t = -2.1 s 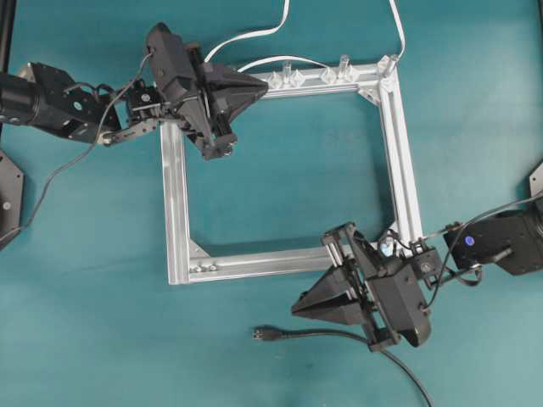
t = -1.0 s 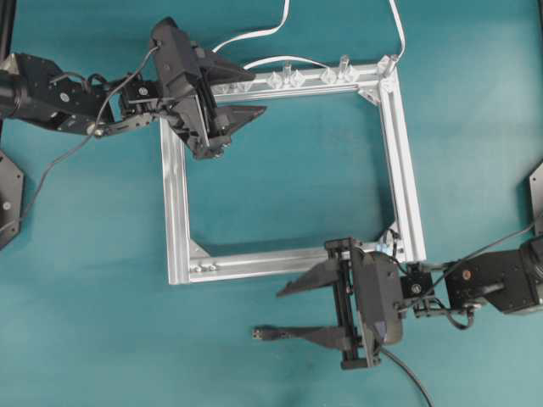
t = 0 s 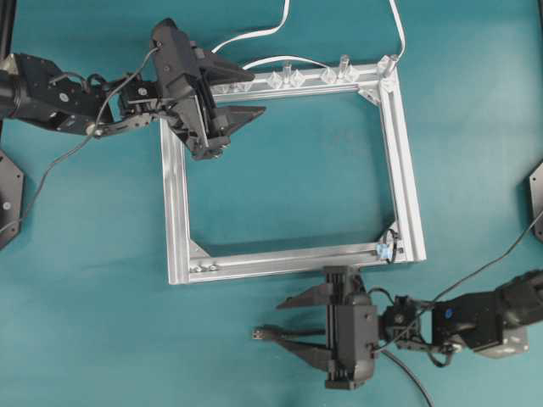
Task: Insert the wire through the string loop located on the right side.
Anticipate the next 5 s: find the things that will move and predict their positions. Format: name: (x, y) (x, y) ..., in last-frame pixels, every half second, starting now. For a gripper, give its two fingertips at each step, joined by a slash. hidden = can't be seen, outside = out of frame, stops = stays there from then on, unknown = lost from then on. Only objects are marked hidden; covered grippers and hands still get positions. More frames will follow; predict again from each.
black USB wire: (350, 337) (350, 337) (350, 337) (352, 339) (356, 343) (359, 341) (362, 339) (365, 336) (377, 333) (423, 329) (470, 325)
robot's right gripper: (275, 348)/(277, 304) (273, 358)/(273, 316) (274, 358)/(274, 318) (281, 345)/(281, 332) (285, 342)/(285, 330) (285, 341)/(285, 329) (284, 329)/(284, 317) (285, 332)/(284, 319) (285, 331)/(285, 319) (337, 321)/(335, 309) (398, 327)/(396, 314)

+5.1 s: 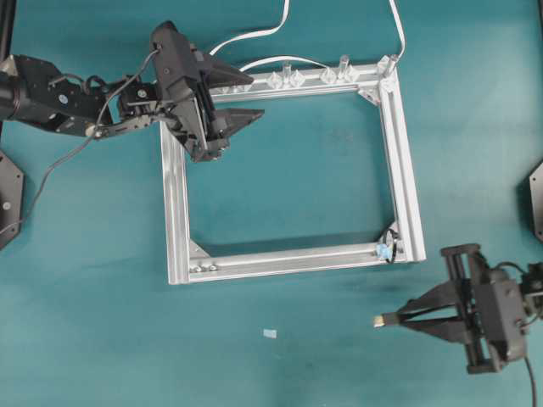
black USB wire: (479, 324) (475, 311) (480, 300) (481, 292) (485, 272) (504, 245) (510, 238) (511, 239) (511, 241) (511, 247) (511, 262)
robot's left gripper: (251, 75)/(265, 115) (252, 75)/(266, 114) (252, 75)/(266, 114) (253, 74)/(266, 114) (254, 73)/(268, 112) (255, 73)/(268, 113) (255, 74)/(268, 113) (255, 74)/(268, 113) (255, 74)/(268, 113) (259, 86)/(271, 127) (265, 94)/(275, 136)
robot's right gripper: (405, 323)/(404, 310) (435, 314)/(434, 301) (449, 307)/(447, 295) (450, 305)/(448, 292) (450, 277)/(449, 265) (449, 241)/(449, 228) (453, 236)/(452, 224) (453, 239)/(452, 227) (453, 239)/(452, 227) (451, 242)/(449, 230) (434, 244)/(434, 232)

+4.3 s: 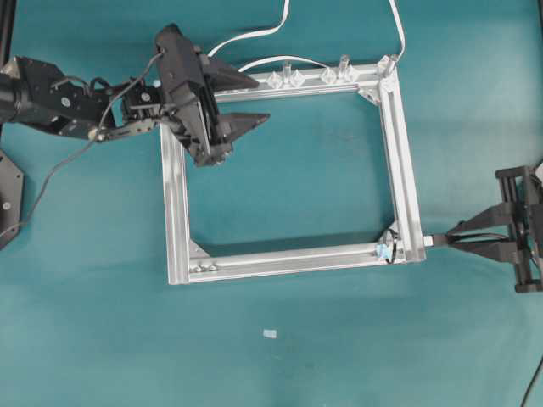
black USB wire: (511, 242) (511, 256) (512, 271) (504, 273) (497, 272) stops
robot's left gripper: (257, 81)/(270, 121) (262, 90)/(274, 132) (266, 98)/(276, 140) (267, 106)/(277, 148) (268, 115)/(276, 157) (275, 164)/(277, 209) (273, 219)/(268, 265) (318, 228)/(314, 275) (357, 221)/(354, 266) (389, 222)/(385, 268) (389, 230)/(385, 265)
robot's right gripper: (453, 241)/(452, 229) (441, 243)/(440, 231) (424, 245)/(424, 233) (406, 249)/(406, 237) (399, 249)/(399, 237) stops

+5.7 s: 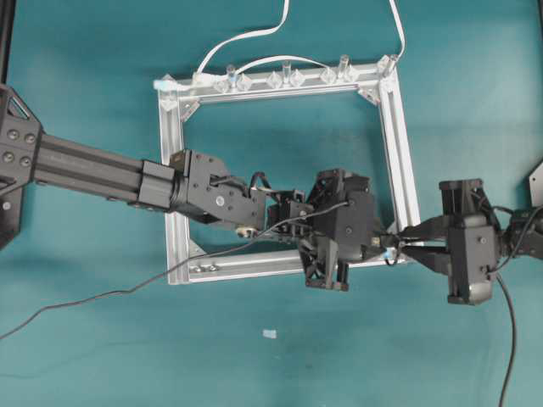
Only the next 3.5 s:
black USB wire: (494, 270) (478, 276) (461, 274) (422, 274) (390, 262) (361, 246) (350, 239) (382, 248)
robot's left gripper: (389, 237)/(387, 257) (385, 239)/(383, 258) (357, 239)/(355, 257) (311, 237)/(308, 256) (221, 245)/(217, 264) (151, 257)/(146, 276) (122, 266)/(118, 285) (133, 260)/(125, 300)
robot's right gripper: (397, 245)/(397, 233) (395, 258)/(399, 204) (396, 258)/(400, 204) (396, 257)/(400, 204) (391, 258)/(396, 204) (383, 263)/(387, 209) stops

